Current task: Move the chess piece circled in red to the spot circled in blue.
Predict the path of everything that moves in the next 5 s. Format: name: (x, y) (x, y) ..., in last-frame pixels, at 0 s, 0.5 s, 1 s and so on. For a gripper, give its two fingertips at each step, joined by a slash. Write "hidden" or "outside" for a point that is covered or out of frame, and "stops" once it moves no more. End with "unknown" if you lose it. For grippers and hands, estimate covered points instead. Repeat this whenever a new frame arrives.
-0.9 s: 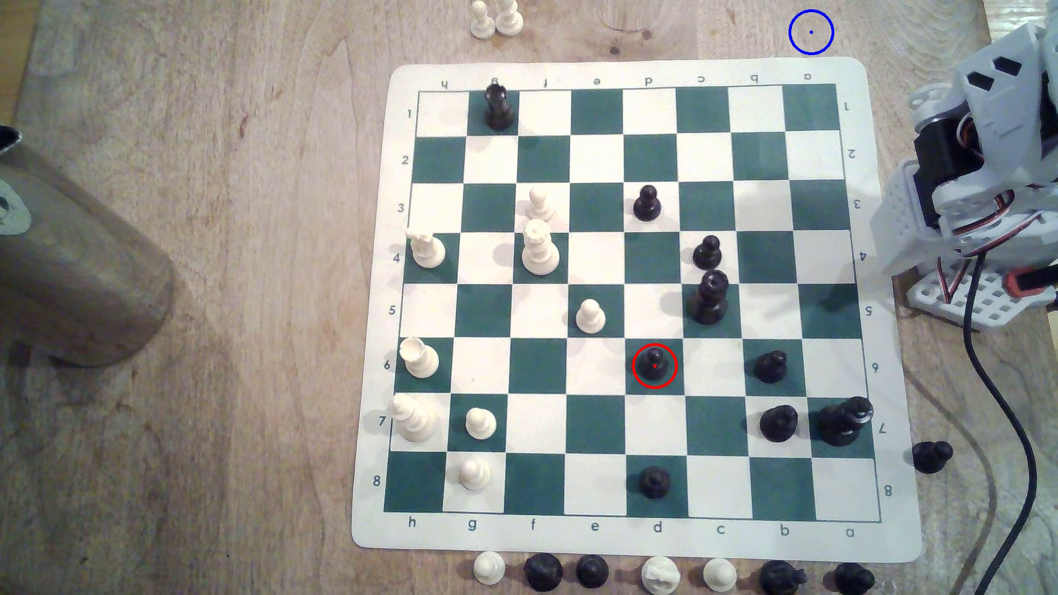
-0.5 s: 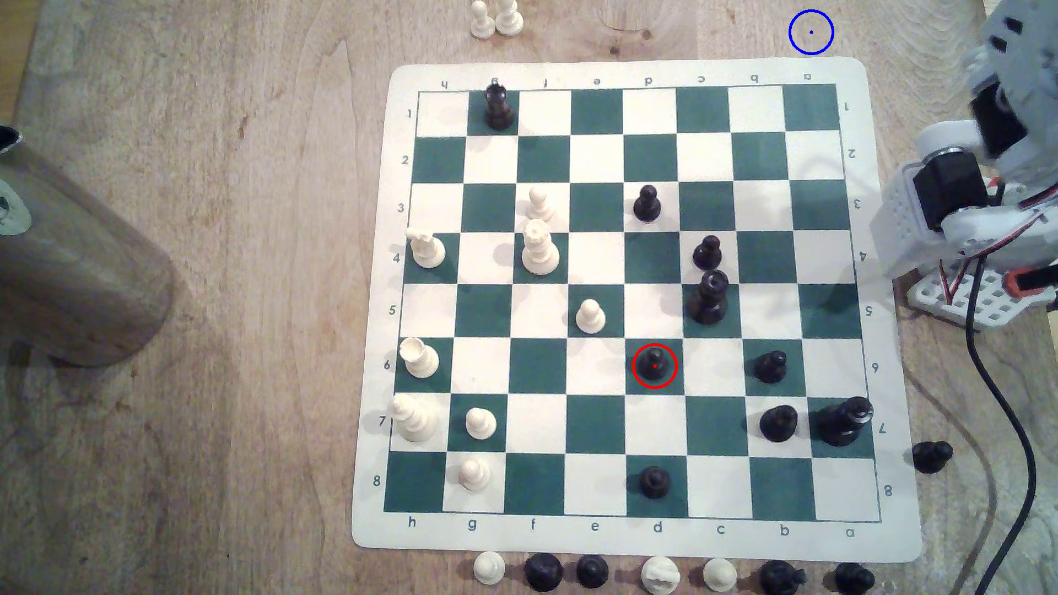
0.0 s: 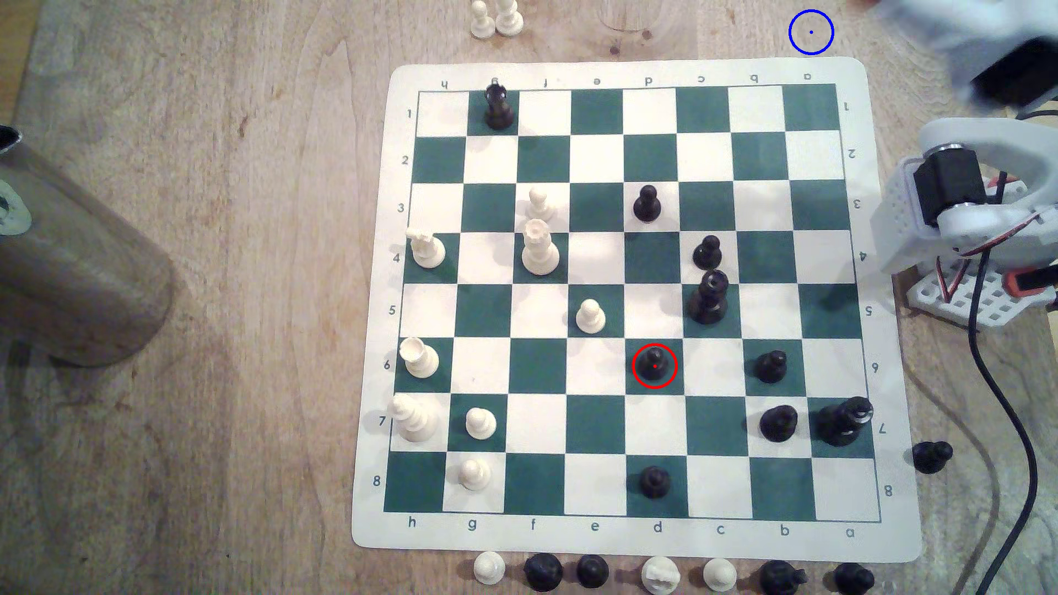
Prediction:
black pawn: (653, 364) (653, 364) (653, 364) (653, 364) (653, 364) (653, 364) (653, 364) (653, 362) (650, 362) (648, 220) (721, 45)
gripper: (807, 21)/(807, 21) (759, 282)/(759, 282) (755, 346)/(732, 308) (699, 367)/(683, 337) (667, 356)/(652, 323) (658, 358)/(644, 326) (657, 373)/(644, 344) (655, 376)/(644, 352) (656, 379)/(652, 370) (646, 236)/(645, 226) (737, 42)/(742, 35)

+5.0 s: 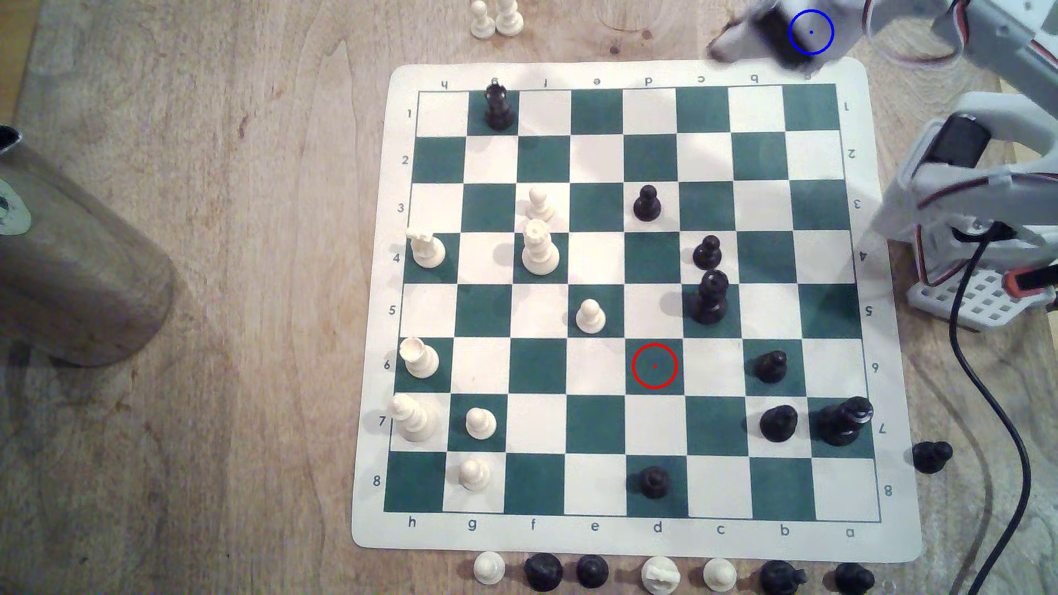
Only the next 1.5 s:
black pawn: (721, 45) (786, 14) (801, 27) (803, 33)
gripper: (737, 42)/(742, 35) outside (794, 20)/(801, 16) (793, 28)/(800, 23)

